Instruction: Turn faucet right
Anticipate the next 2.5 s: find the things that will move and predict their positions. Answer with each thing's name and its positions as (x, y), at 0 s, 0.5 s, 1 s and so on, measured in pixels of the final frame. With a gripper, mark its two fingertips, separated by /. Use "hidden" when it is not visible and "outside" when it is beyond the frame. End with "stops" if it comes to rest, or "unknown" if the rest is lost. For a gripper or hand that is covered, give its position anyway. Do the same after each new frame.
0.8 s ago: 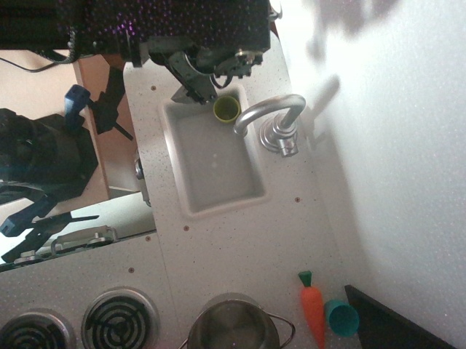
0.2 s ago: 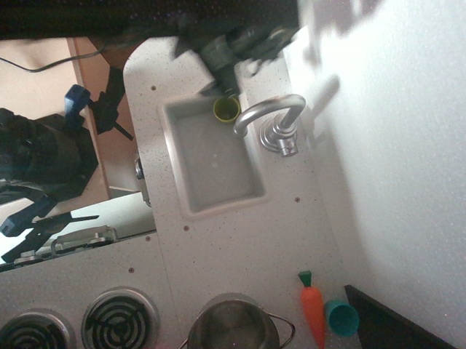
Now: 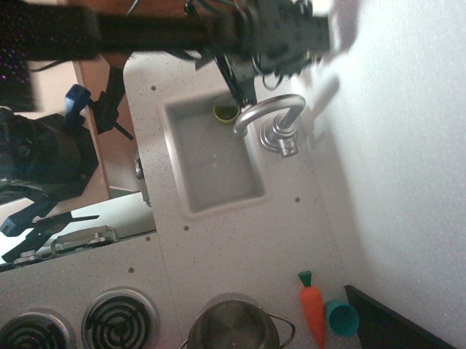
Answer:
silver curved faucet: (271, 116) (275, 122) (277, 127) stops
black robot gripper: (246, 109)/(217, 104) (230, 137)/(203, 112) (234, 186)/(216, 171) (238, 207)/(217, 199) (232, 154)/(213, 147) (225, 142)/(213, 139)

